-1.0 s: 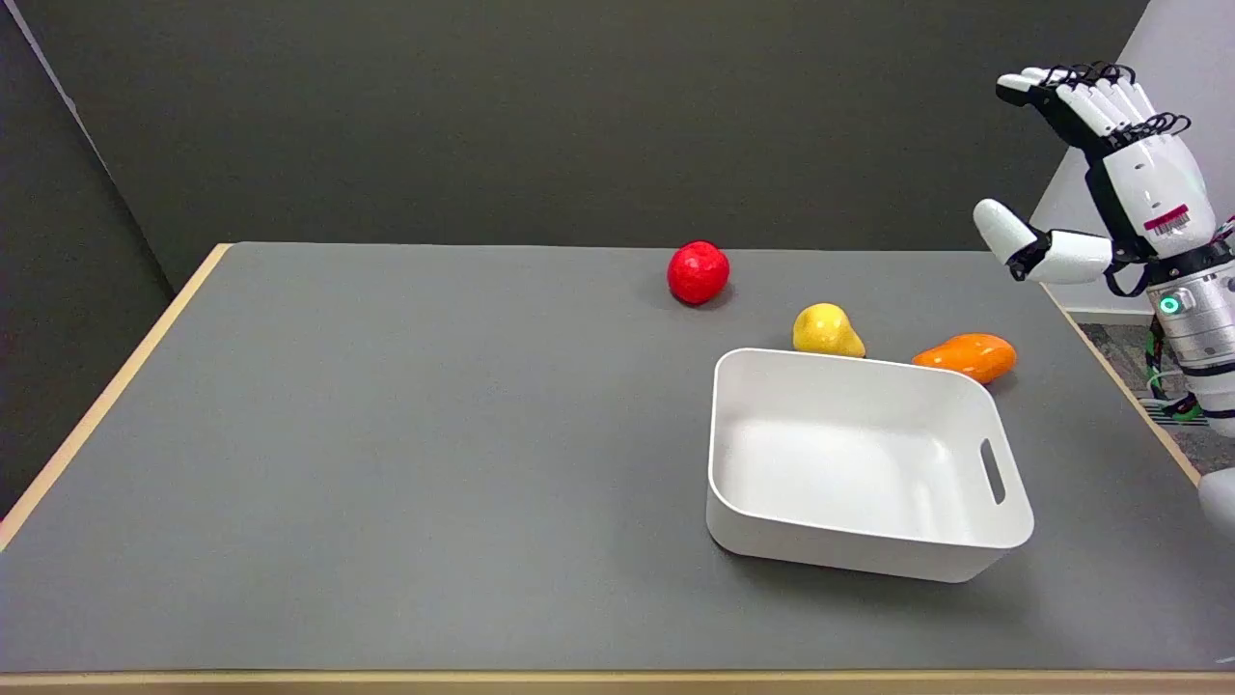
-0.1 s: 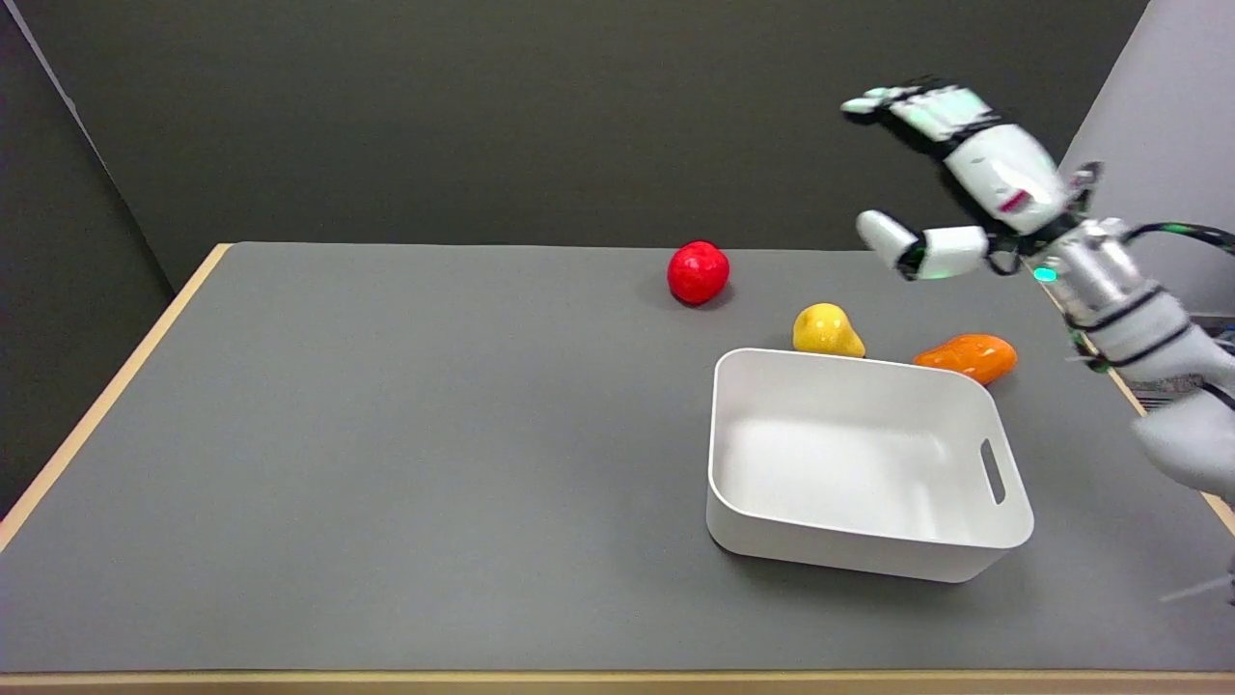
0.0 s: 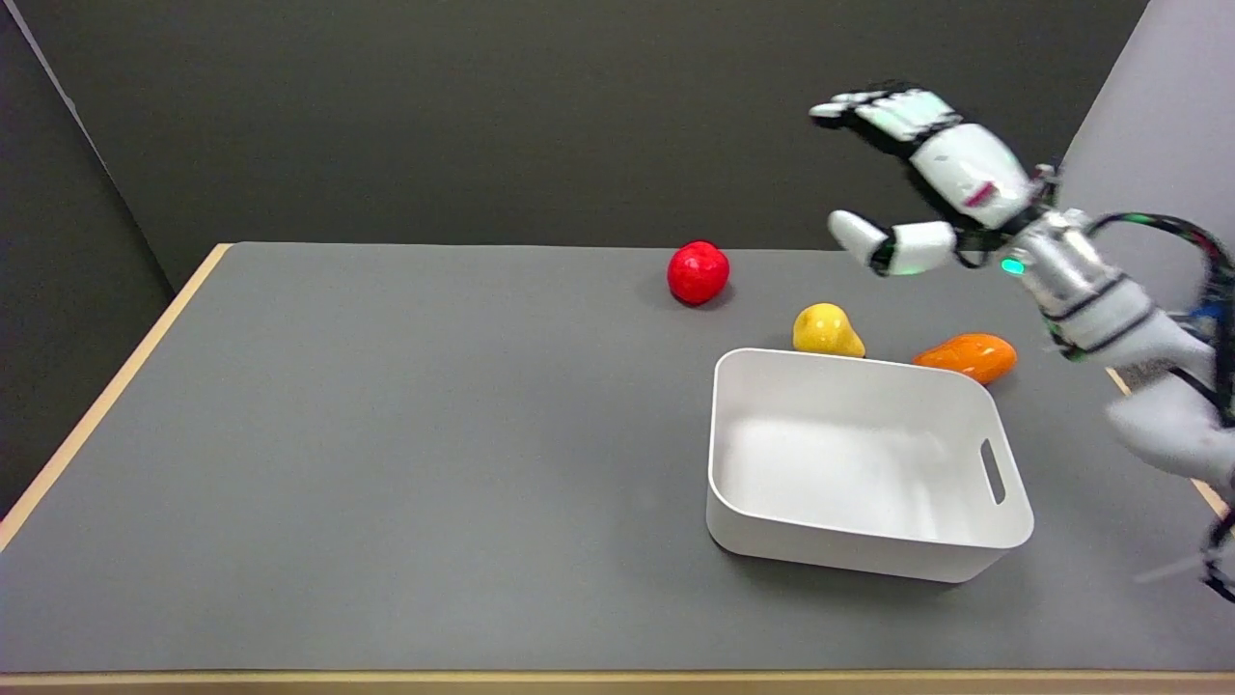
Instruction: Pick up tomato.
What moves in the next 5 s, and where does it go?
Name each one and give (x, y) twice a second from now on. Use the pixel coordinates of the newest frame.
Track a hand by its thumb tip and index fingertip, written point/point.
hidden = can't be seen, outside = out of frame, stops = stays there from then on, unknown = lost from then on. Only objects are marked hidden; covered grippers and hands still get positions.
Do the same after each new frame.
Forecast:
white five-fingered robot hand: (836, 220)/(814, 114) (709, 212)/(685, 127) (662, 209)/(642, 133) (671, 233)/(656, 158) (669, 245)/(661, 178) (661, 270)/(652, 207) (667, 290)/(654, 226) (671, 303)/(651, 236) (681, 311)/(647, 241) (691, 310)/(650, 253) (695, 312)/(662, 268)

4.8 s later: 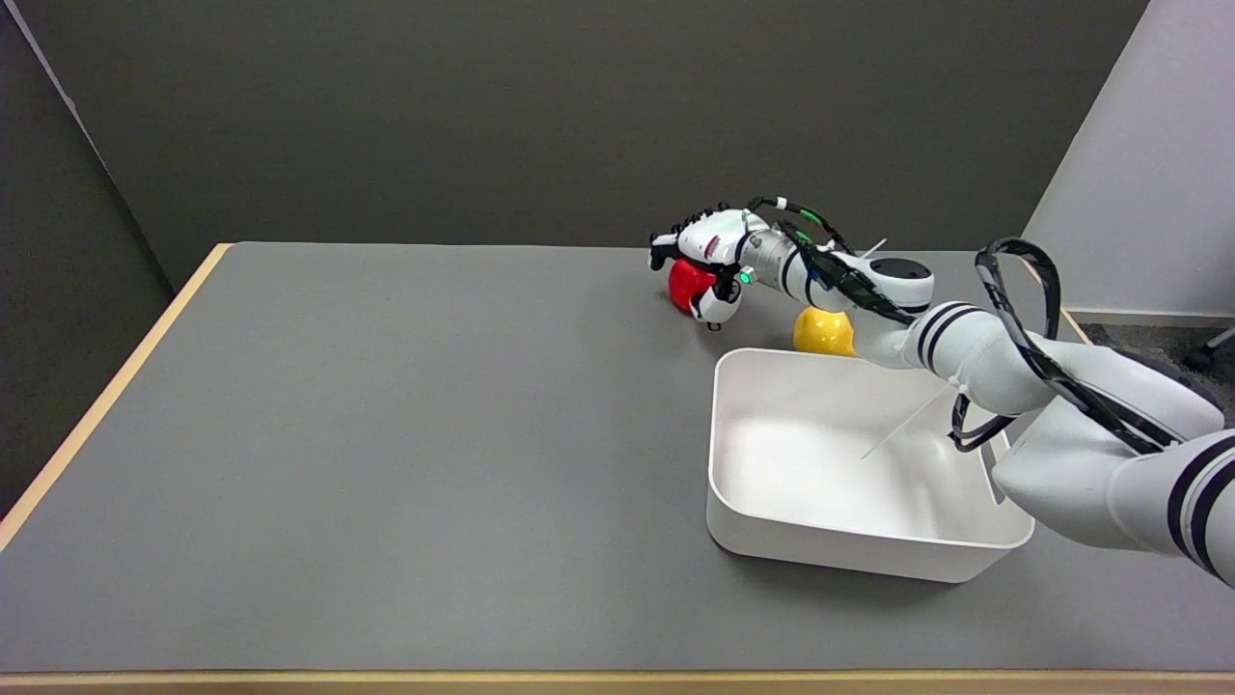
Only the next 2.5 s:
red tomato: (699, 284) (702, 291) (705, 293) (701, 256) (714, 178) (747, 143)
white five-fingered robot hand: (695, 309)/(654, 263) (695, 317)/(673, 276) (696, 320)/(678, 276) (691, 287)/(677, 236) (703, 212)/(695, 151) (733, 180)/(729, 114)

